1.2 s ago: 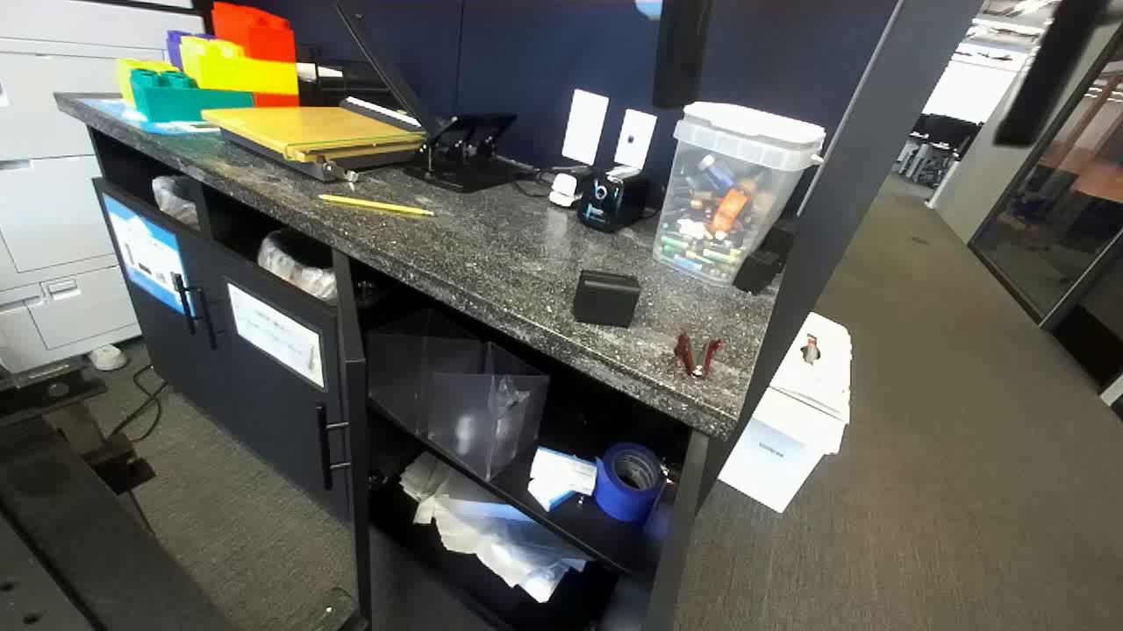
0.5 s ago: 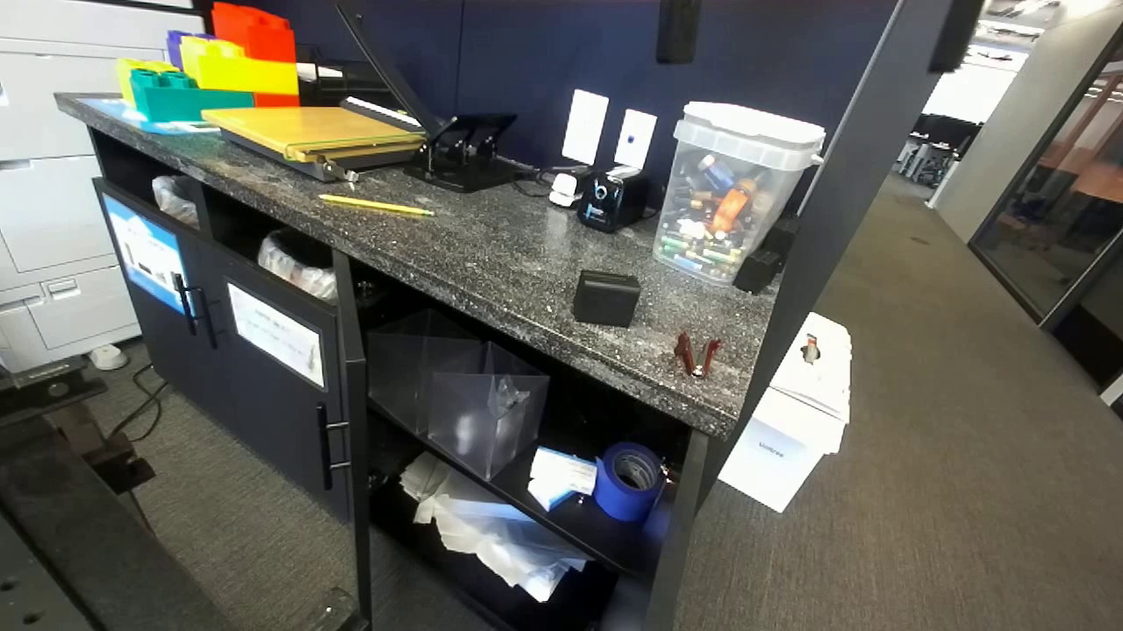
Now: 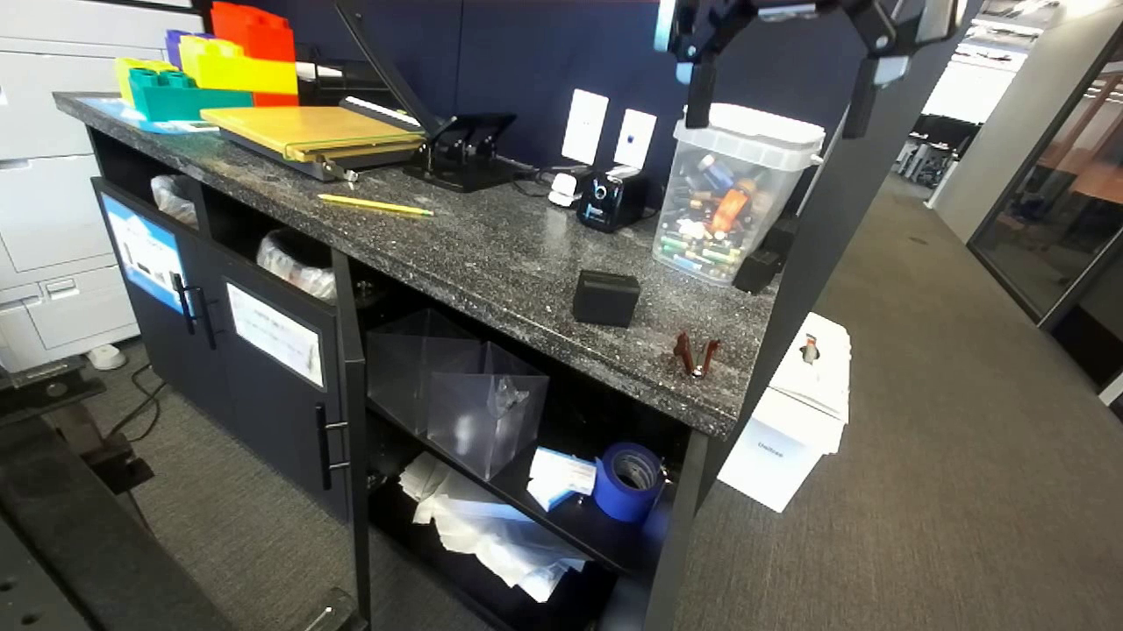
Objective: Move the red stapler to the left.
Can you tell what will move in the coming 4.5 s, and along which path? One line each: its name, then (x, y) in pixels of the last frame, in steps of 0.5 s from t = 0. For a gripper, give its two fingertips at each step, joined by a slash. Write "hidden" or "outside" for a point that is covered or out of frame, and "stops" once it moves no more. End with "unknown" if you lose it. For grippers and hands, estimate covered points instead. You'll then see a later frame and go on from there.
red staple remover: (697, 356) (697, 356) (697, 356) (697, 356) (695, 355) (681, 342) (638, 292) (595, 241) (548, 226) (498, 243)
gripper: (847, 138)/(706, 132) (810, 284)/(708, 266) (766, 358)/(683, 337) (748, 365)/(671, 347) (716, 376)/(668, 364) (707, 375)/(687, 369) (715, 362)/(695, 357) (662, 250)/(643, 247) (525, 247)/(509, 246) (486, 268)/(468, 266)

